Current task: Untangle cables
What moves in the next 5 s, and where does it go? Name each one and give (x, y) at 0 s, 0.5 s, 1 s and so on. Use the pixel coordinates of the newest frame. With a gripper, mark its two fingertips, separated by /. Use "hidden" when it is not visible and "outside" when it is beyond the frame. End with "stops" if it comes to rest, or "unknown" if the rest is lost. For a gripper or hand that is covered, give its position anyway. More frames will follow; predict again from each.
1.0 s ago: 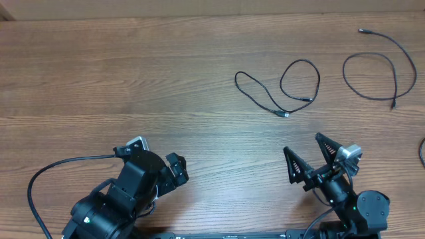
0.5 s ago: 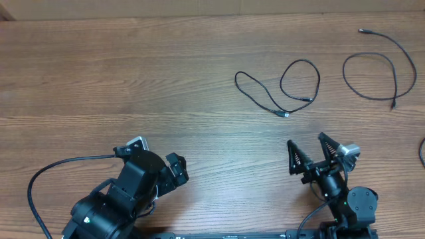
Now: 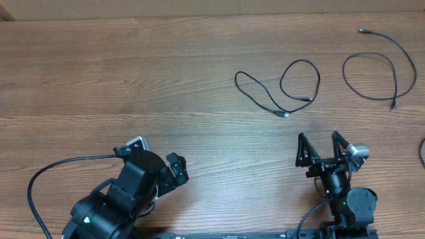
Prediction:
robot's left gripper: (153, 176)/(183, 160) (153, 176)/(183, 160) (152, 177)/(183, 161) (152, 177)/(182, 161) (121, 183)/(148, 164) (113, 139)/(142, 135) (123, 140)/(156, 140) stops

